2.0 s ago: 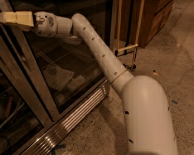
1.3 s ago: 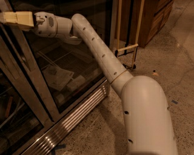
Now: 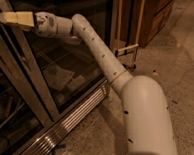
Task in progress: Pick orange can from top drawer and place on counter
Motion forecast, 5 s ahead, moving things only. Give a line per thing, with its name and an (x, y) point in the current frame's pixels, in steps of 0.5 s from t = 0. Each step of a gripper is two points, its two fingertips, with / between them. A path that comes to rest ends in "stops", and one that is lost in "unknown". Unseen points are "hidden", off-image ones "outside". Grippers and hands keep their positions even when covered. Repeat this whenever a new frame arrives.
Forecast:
white and yellow robot gripper: (0, 17)/(3, 23) (0, 17)/(3, 22) (0, 16)/(3, 22) (0, 15)/(2, 21) (0, 13)/(2, 19) (0, 10)/(6, 17) (0, 9)/(6, 18) (2, 8)/(7, 15) (2, 7)/(7, 14) (3, 7)/(7, 13) (6, 5)/(7, 13)

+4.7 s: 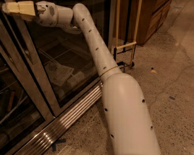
white and yellow robot gripper: (3, 7)/(7, 13) (7, 3)/(7, 12) (12, 0)/(8, 12) (16, 0)/(8, 12) (18, 0)/(8, 12) (19, 0)/(8, 12) (19, 0)/(8, 12) (20, 0)/(8, 12) (20, 0)/(8, 12) (20, 0)/(11, 13) (16, 0)/(17, 17)

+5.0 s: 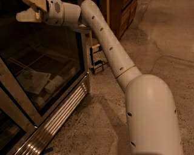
white and yellow robot gripper: (16, 0)/(17, 17) (28, 0)/(28, 12) (40, 0)/(38, 8) (36, 0)/(49, 8) (0, 0)/(60, 19) (8, 4)/(64, 23) (0, 4)/(49, 26) (0, 15)/(37, 41) (0, 26)/(24, 56) (0, 26)/(16, 52) (0, 29)/(7, 44)

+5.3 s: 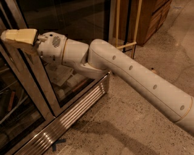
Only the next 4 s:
white and yellow robot gripper: (2, 36)/(4, 40) (2, 36)/(4, 39) (1, 33)/(2, 37) (6, 32)/(7, 35) (8, 33)/(9, 36) (6, 31)/(7, 34) (3, 29)/(5, 33) (2, 29)/(3, 32) (5, 32)/(6, 35)

